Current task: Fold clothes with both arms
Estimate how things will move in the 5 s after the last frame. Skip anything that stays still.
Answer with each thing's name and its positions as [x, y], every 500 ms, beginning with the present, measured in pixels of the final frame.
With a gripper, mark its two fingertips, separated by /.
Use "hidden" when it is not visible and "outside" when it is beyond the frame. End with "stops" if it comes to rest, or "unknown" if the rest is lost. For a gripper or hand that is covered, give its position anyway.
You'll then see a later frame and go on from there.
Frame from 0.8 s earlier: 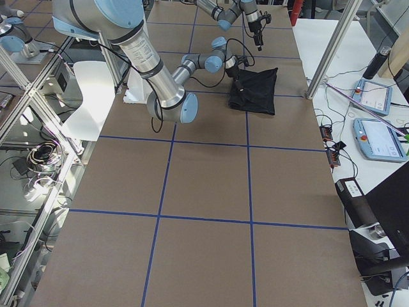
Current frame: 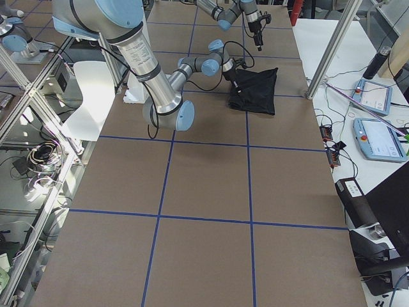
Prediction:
robot's left gripper: [262, 47]/[260, 52] [261, 47]/[260, 52] [261, 47]/[260, 52] [261, 47]/[260, 52] [260, 45]/[258, 51] [252, 34]/[248, 41] [247, 17]/[243, 25] outside/[243, 6] outside outside outside
robot's right gripper: [240, 94]/[241, 95] [251, 95]/[251, 95] [272, 105]/[272, 105] [274, 109]/[275, 112] [274, 100]/[277, 109] [268, 104]/[271, 115] [257, 129]/[262, 143] [236, 179]/[243, 197] [214, 200]/[217, 223] [217, 191]/[220, 214] [217, 186]/[221, 207]

